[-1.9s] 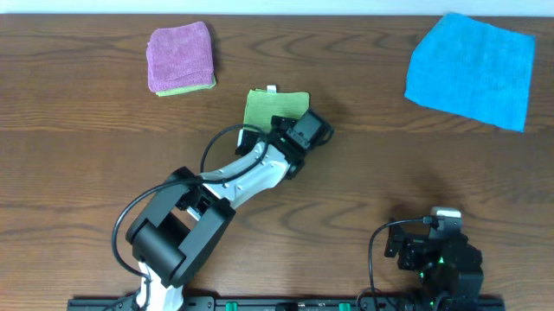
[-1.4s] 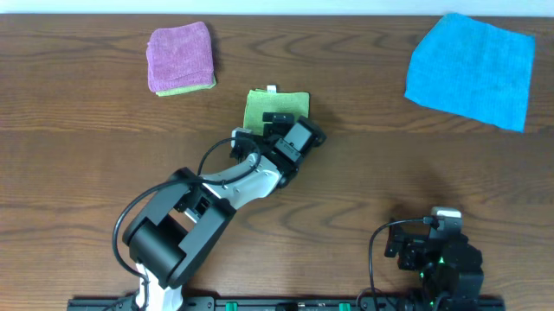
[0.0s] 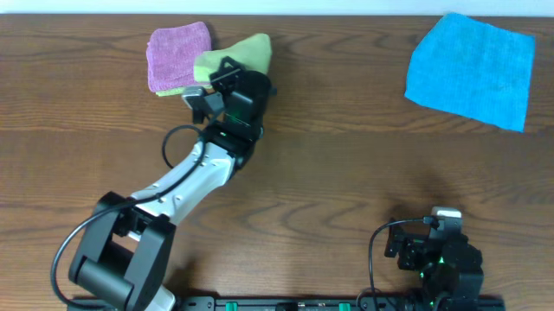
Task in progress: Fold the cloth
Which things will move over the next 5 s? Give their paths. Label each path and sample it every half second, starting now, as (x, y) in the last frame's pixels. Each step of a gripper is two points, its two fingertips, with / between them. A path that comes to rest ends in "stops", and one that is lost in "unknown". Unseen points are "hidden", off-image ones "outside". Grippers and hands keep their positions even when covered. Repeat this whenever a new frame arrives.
folded green cloth with white tag: (234, 61) (173, 41) (164, 31) (159, 24) (161, 21) (163, 19) (168, 24) (172, 29) (175, 35) (177, 38) (177, 39)
robot's left gripper: (224, 59)/(223, 59) (164, 38)/(164, 37) (152, 9)/(152, 8) (153, 12)/(153, 11) (151, 15)/(151, 15) (154, 4)/(154, 3) (164, 13)/(164, 12) (168, 16)/(168, 15) (172, 30)/(172, 29) (176, 38)/(177, 35) (174, 57)/(175, 20)

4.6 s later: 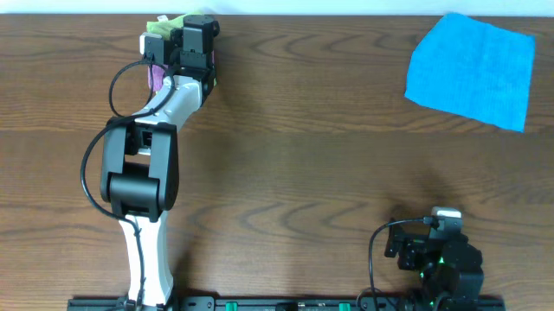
robot's left gripper: (177, 40)/(177, 37) (175, 59)/(176, 22) (163, 55)/(164, 13) (141, 4)/outside (150, 28)/outside (154, 36)/(155, 0) (163, 36)/outside (170, 80)/(171, 40) (159, 88)/(154, 48) (162, 73)/(156, 35) (154, 64)/(146, 26)

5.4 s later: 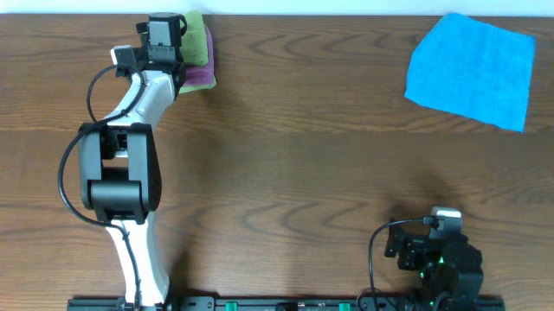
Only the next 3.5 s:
robot's left gripper: (157, 65)/(149, 27) (162, 87)/(158, 49) (100, 81)/(132, 42) (108, 162)/(156, 145) (146, 219)/(189, 220) (140, 232)/(183, 231) stops

